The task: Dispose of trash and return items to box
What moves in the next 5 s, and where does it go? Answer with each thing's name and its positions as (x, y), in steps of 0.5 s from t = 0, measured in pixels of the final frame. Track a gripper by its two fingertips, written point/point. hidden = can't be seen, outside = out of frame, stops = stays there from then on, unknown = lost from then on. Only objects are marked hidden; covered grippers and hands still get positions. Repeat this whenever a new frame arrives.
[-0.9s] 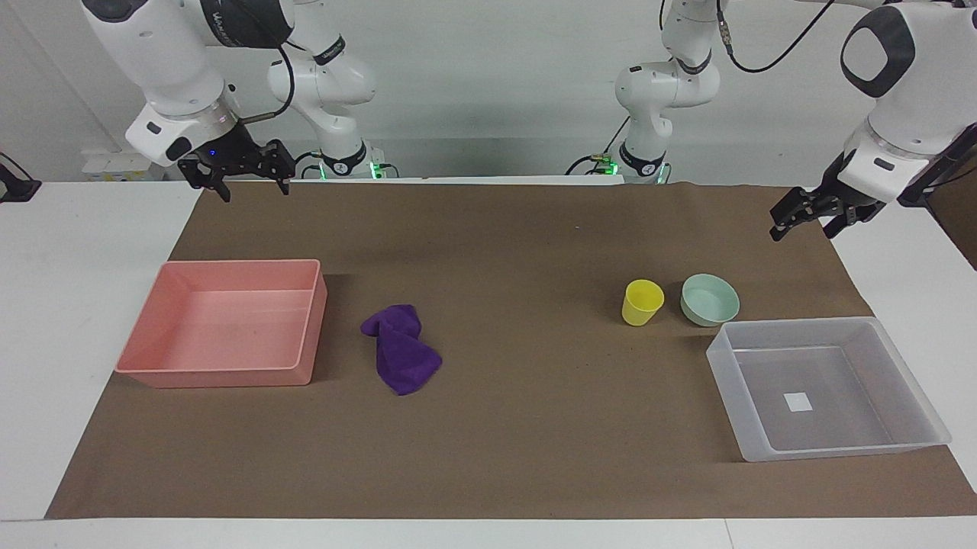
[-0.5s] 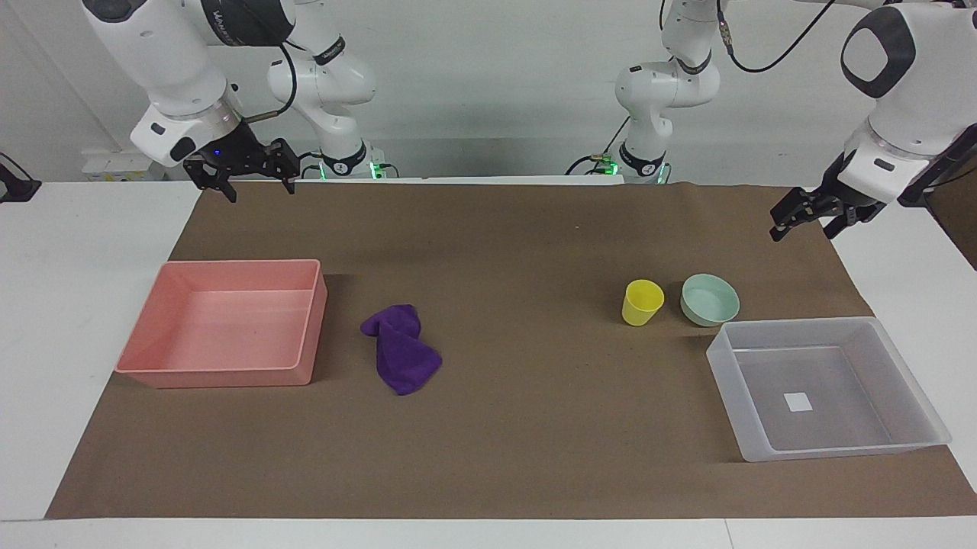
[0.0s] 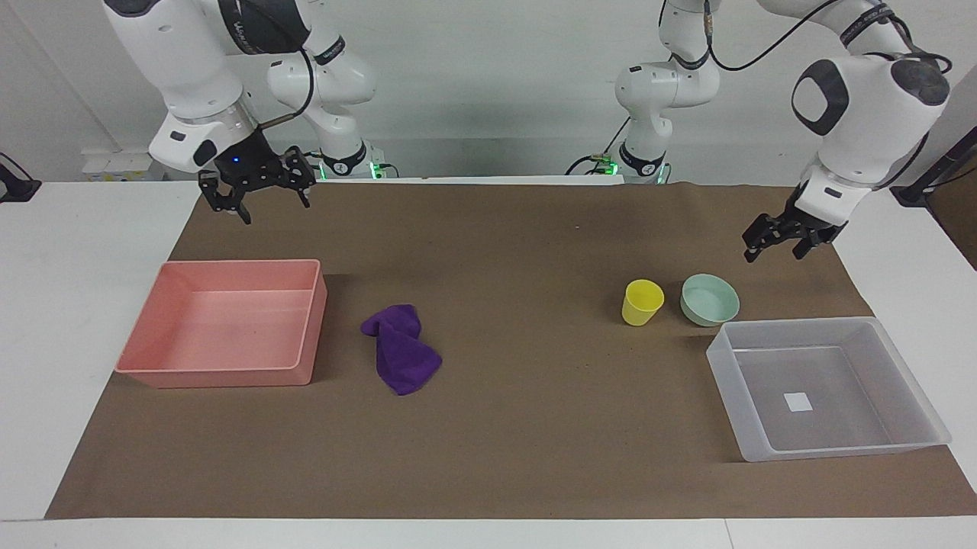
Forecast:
purple cloth: (401, 349) (401, 349) (403, 352) (400, 354) (366, 332) (293, 303) (260, 311) (274, 326) stops
pale green bowl: (710, 299) (710, 299) (707, 300) (708, 297) (733, 279) (786, 310) (807, 371) (790, 392) (783, 400) stops
robot's left gripper: (754, 258)/(799, 254) (713, 287)/(751, 283) (705, 310)/(728, 306) (715, 312)/(718, 311) (733, 285)/(736, 284) (805, 305)/(809, 304) (816, 389)/(819, 387) (796, 395)/(813, 389) (808, 388)/(841, 378) (799, 262)/(845, 253) (724, 258)/(769, 252)
robot's right gripper: (250, 218)/(304, 204) (340, 300)/(387, 286) (381, 355)/(421, 340) (395, 352)/(402, 350) (360, 321)/(363, 320) (284, 275)/(288, 275) (251, 294)/(254, 294) (264, 316)/(277, 313) (248, 306)/(295, 296) (257, 264)/(307, 251) (246, 215)/(299, 202)

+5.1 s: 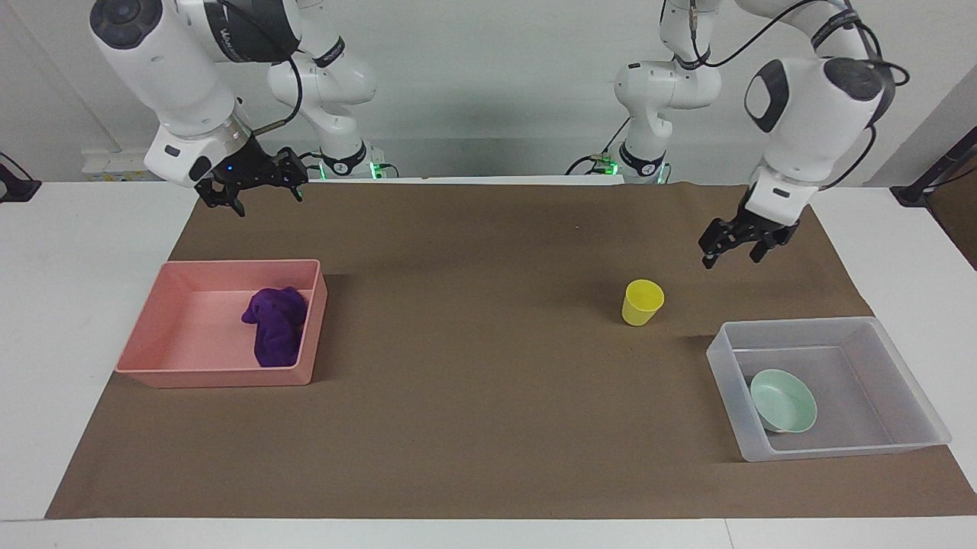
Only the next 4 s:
yellow cup: (643, 302) (643, 302) (644, 303) (649, 304) (686, 299) (792, 354) (785, 377) (780, 390) (779, 392)
robot's left gripper: (708, 266)/(751, 260) (656, 296)/(695, 289) (656, 302)/(677, 298) (663, 301)/(664, 301) (706, 284)/(708, 284) (811, 339)/(812, 338) (801, 371)/(802, 370) (790, 378)/(793, 376) (785, 382)/(810, 363)

